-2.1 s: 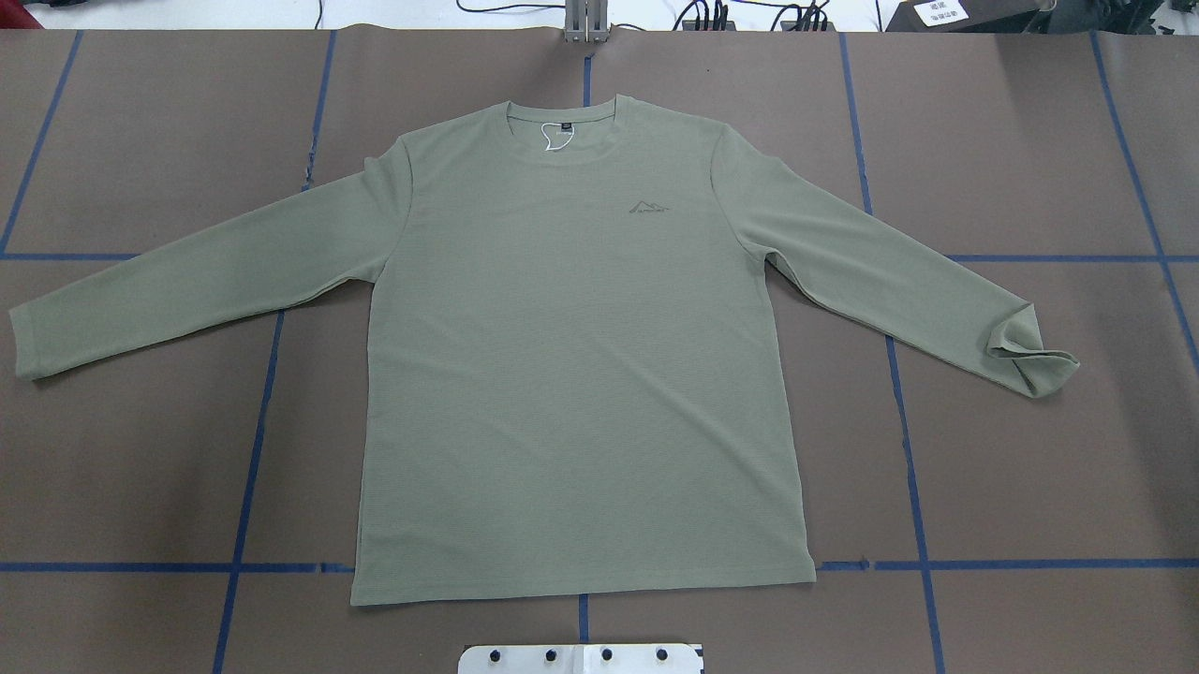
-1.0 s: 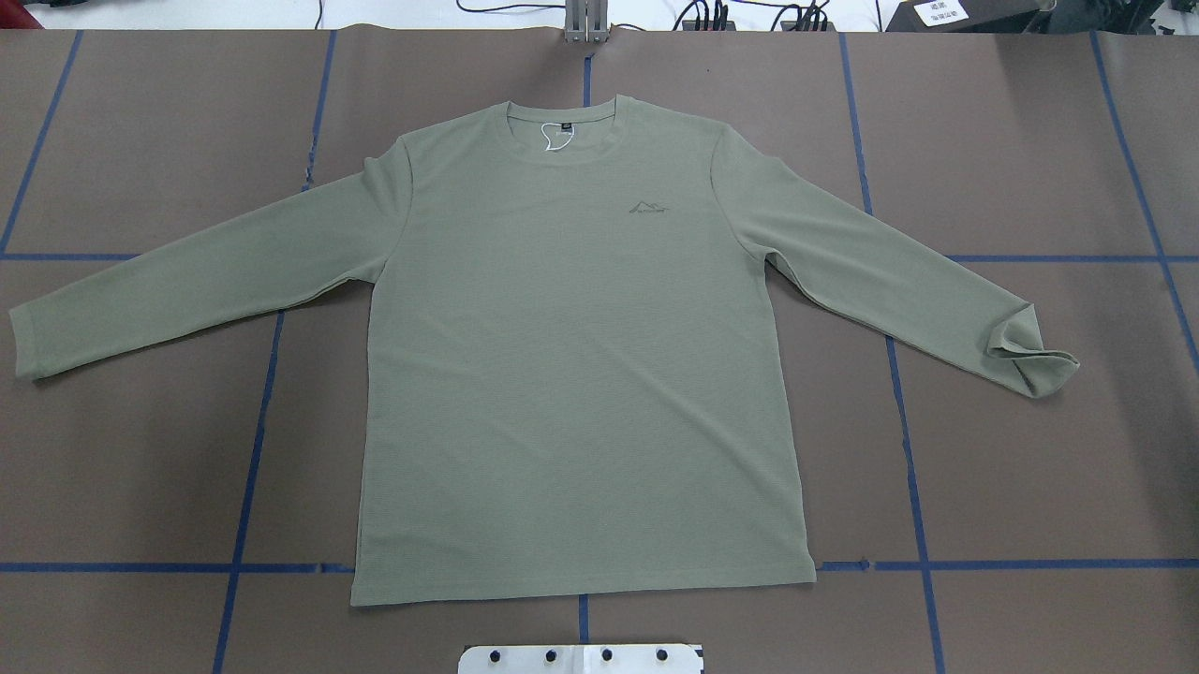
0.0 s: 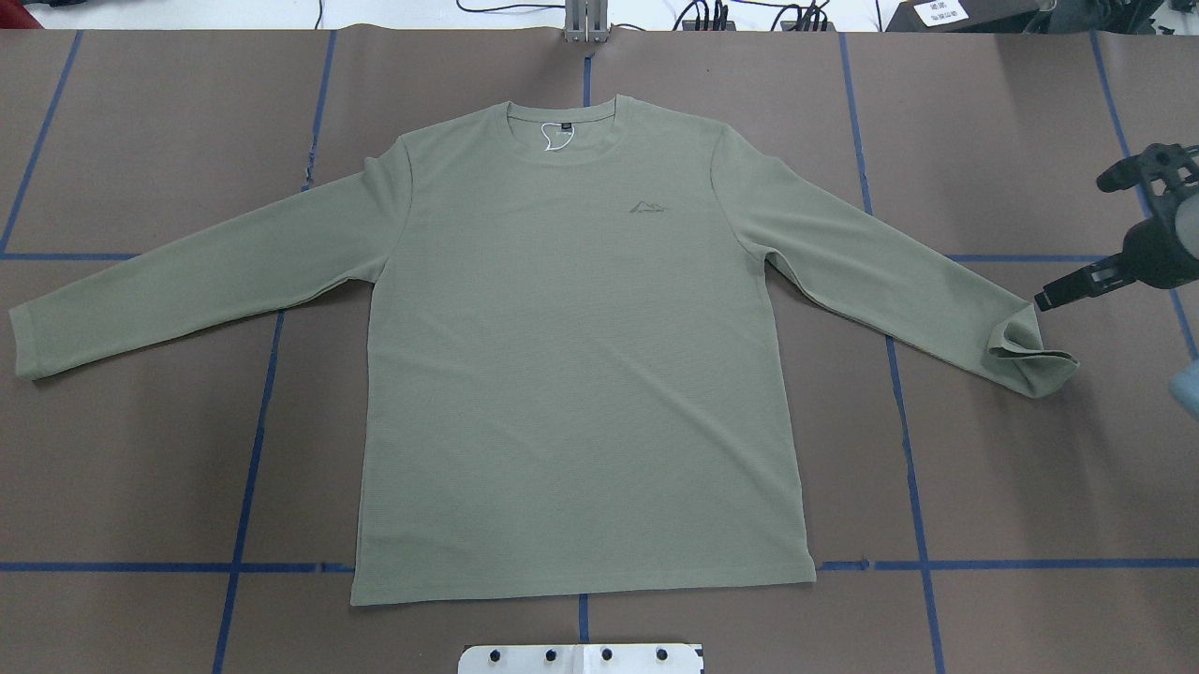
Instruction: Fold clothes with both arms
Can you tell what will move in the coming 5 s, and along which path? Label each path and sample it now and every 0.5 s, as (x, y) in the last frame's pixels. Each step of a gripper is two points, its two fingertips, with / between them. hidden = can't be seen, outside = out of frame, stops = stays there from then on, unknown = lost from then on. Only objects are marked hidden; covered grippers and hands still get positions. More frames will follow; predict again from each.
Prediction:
green long-sleeve shirt: (568, 339) (568, 339) (568, 339) (568, 339) (568, 339) (566, 339) (560, 339) (547, 339) (535, 344) stops
robot's right gripper: (1045, 302)/(1103, 282) (974, 329)/(1028, 302) (965, 348)/(1018, 320) (981, 350)/(1034, 323) (1004, 344)/(1024, 334) (1008, 336)/(1009, 335) (952, 286)/(953, 286) (797, 190)/(799, 190) (605, 136)/(607, 136) (428, 179)/(430, 179) (394, 222)/(396, 221)

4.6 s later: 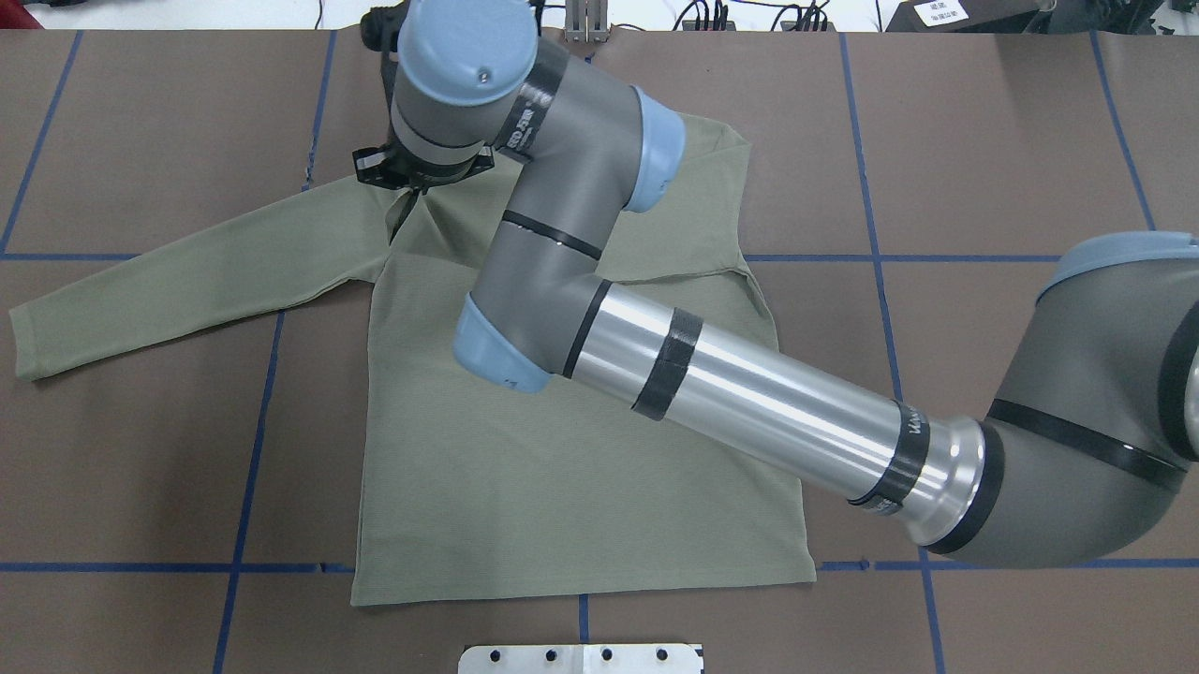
robot's left gripper: outside outside outside outside outside outside/(1, 246) outside/(24, 278) outside/(50, 315) outside/(57, 335) stops
robot's right gripper: (415, 190)/(417, 190) (393, 223)/(395, 222) (359, 199)/(383, 194) (308, 178)/(386, 171) (381, 178)/(462, 175) (565, 192)/(645, 189) (703, 189)/(783, 188) (767, 201)/(846, 196) (782, 207)/(861, 201) stops

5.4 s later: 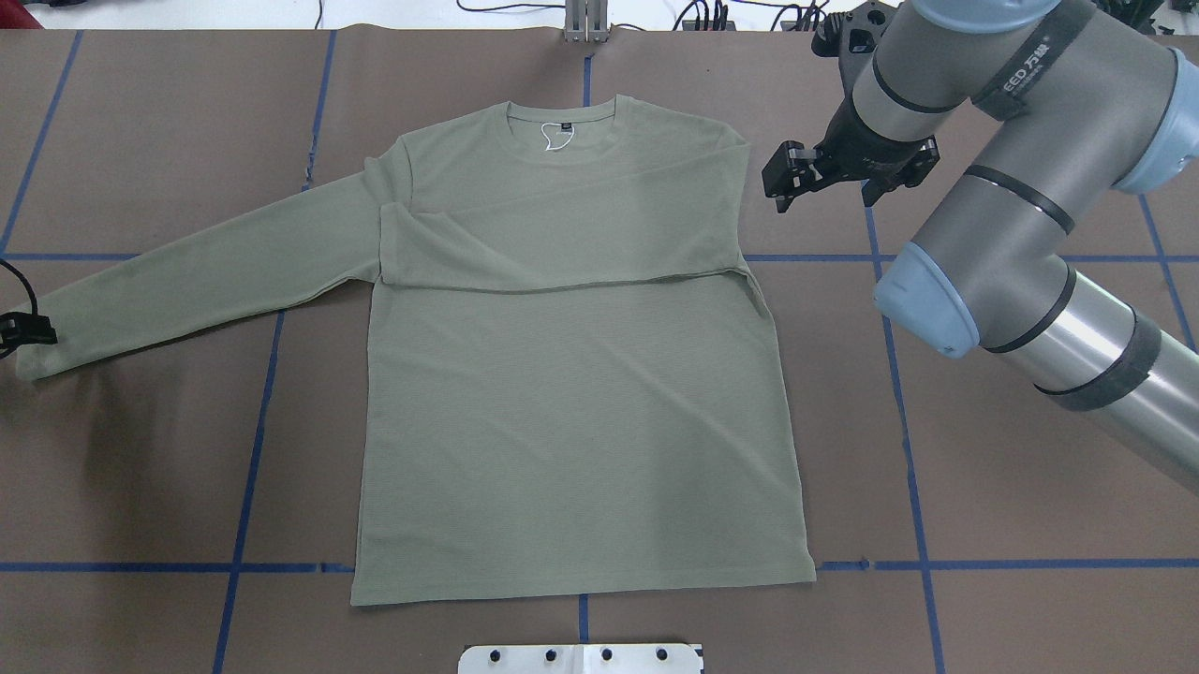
green long-sleeve shirt: (528, 348) (528, 348) (528, 348) (528, 348) (528, 348) (531, 348) (544, 348) (559, 351) (571, 355) stops
robot's left gripper: outside/(53, 339) outside/(53, 340) outside/(51, 341) (16, 350)/(44, 343) (32, 347)/(37, 346) (61, 329)/(64, 329) (148, 265)/(151, 264) (294, 176)/(298, 176) (489, 131)/(492, 130) (649, 193)/(652, 191) (680, 242)/(682, 241)
robot's right gripper: (782, 206)/(861, 200) (781, 206)/(860, 200) (781, 205)/(860, 199) (781, 205)/(860, 198) (783, 204)/(862, 198) (815, 206)/(895, 200) (893, 200)/(974, 187) (970, 213)/(1051, 198) (989, 221)/(1069, 207) stops

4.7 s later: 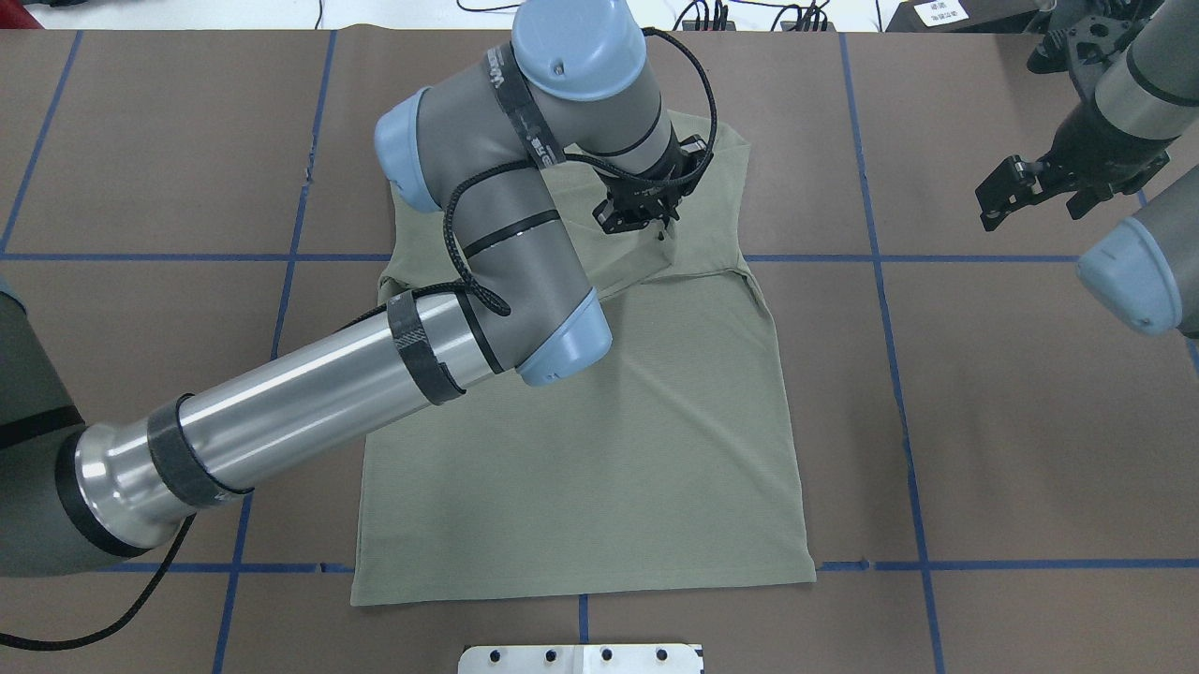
robot's left gripper: (667, 217)/(669, 215) (703, 264)/(706, 262) (723, 291)/(766, 263) (654, 282)/(717, 248) (514, 309)/(584, 290) (400, 336)/(480, 322) (366, 347)/(450, 334) stops
robot's right gripper: (987, 224)/(1067, 212) (983, 220)/(1063, 209) (982, 217)/(1062, 205) (969, 219)/(1047, 208) (880, 278)/(954, 273) (799, 430)/(872, 431) (767, 515)/(840, 519) (765, 540)/(838, 542) (765, 545)/(824, 547) (779, 548)/(813, 549) (781, 550)/(815, 551)

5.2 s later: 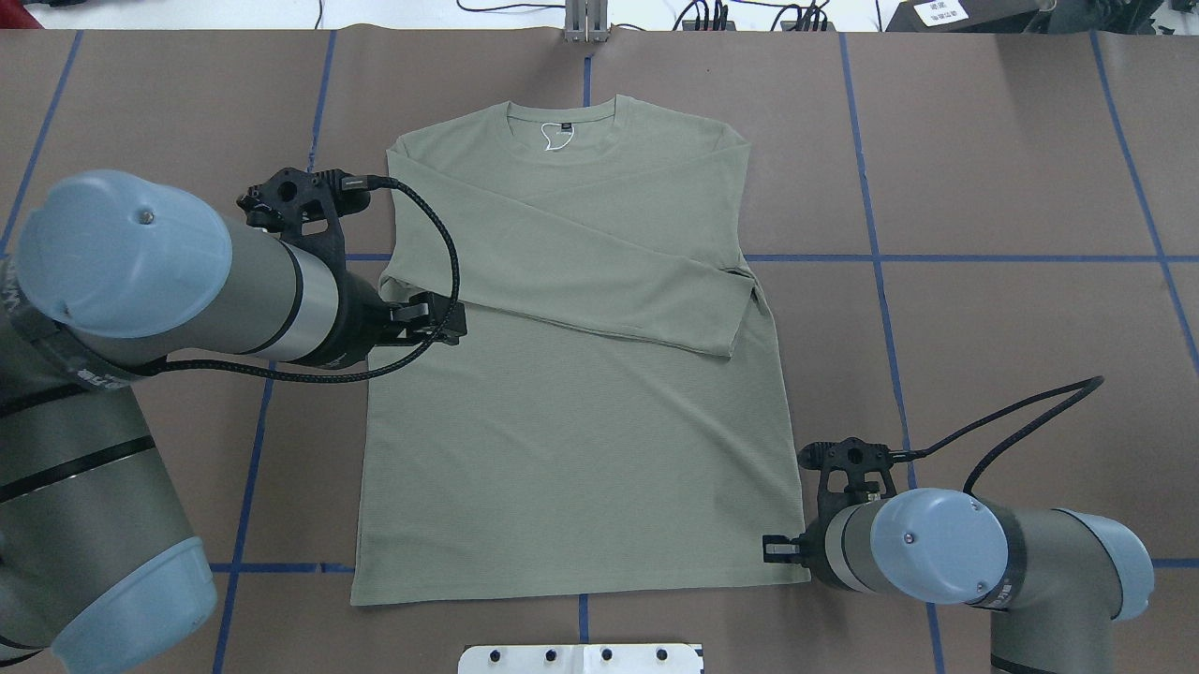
robot's left gripper: (366, 348)/(452, 334) (366, 350)/(451, 336) (363, 421)/(446, 408) (354, 541)/(435, 525) (342, 584)/(418, 568) (334, 585)/(405, 570) (341, 585)/(402, 572) (341, 586)/(400, 573) (351, 584)/(391, 576) (374, 583)/(376, 583) (367, 589)/(370, 588)
robot's right gripper: (786, 551)/(810, 552) (795, 554)/(796, 554) (779, 554)/(780, 554) (773, 554)/(774, 554) (772, 554)/(774, 554) (773, 553)/(775, 554) (773, 553)/(775, 553) (774, 553)/(775, 553) (775, 552)/(776, 552) (775, 550)/(777, 550) (795, 540)/(796, 540)

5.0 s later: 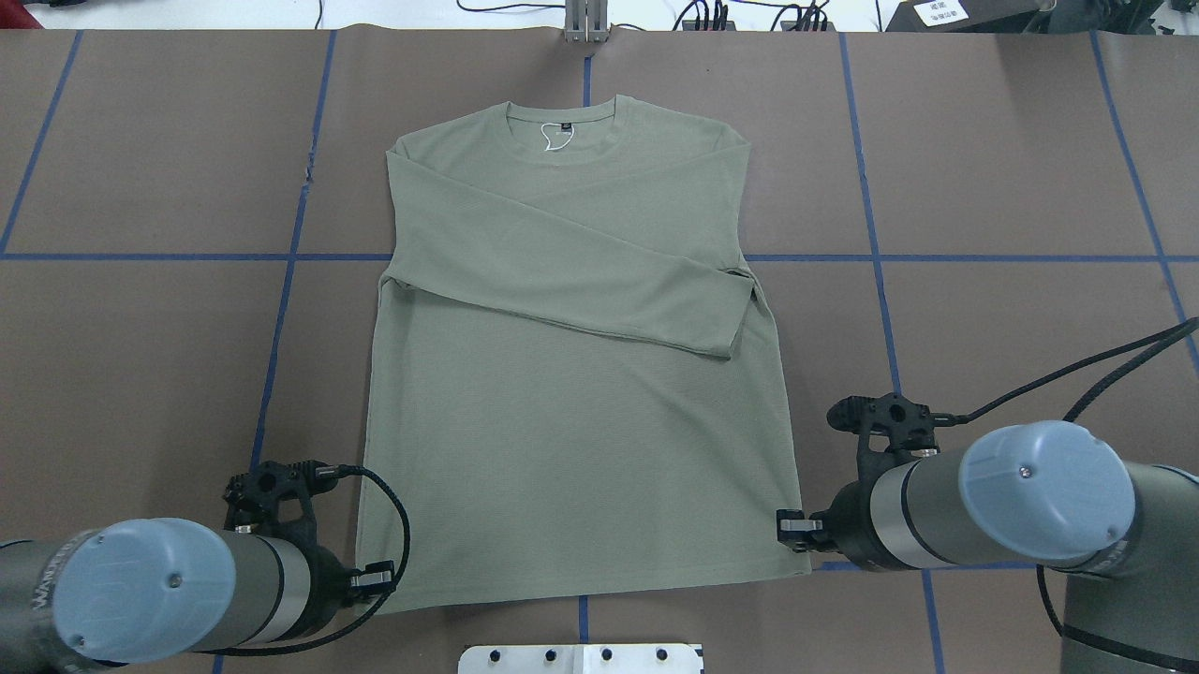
green long-sleeve shirt: (577, 359) (591, 418) (601, 461) (597, 427) (596, 360) (596, 335) (586, 323) (584, 316) stops
robot's left gripper: (366, 589)/(369, 589) (337, 631)/(340, 630) outside (340, 630)/(343, 630) (338, 462)/(341, 462) (350, 347)/(353, 346) (349, 258)/(351, 258) (360, 227)/(362, 226) (378, 222)/(380, 221) (386, 214)/(388, 213) (370, 220)/(400, 208)
robot's right gripper: (795, 541)/(797, 541) (865, 589)/(866, 589) (904, 655)/(906, 655) (859, 530)/(861, 530) (835, 351)/(836, 351) (800, 223)/(802, 224) (791, 194)/(793, 195) (775, 182)/(776, 182) (783, 181)/(784, 182) (763, 176)/(765, 176) (737, 177)/(766, 186)

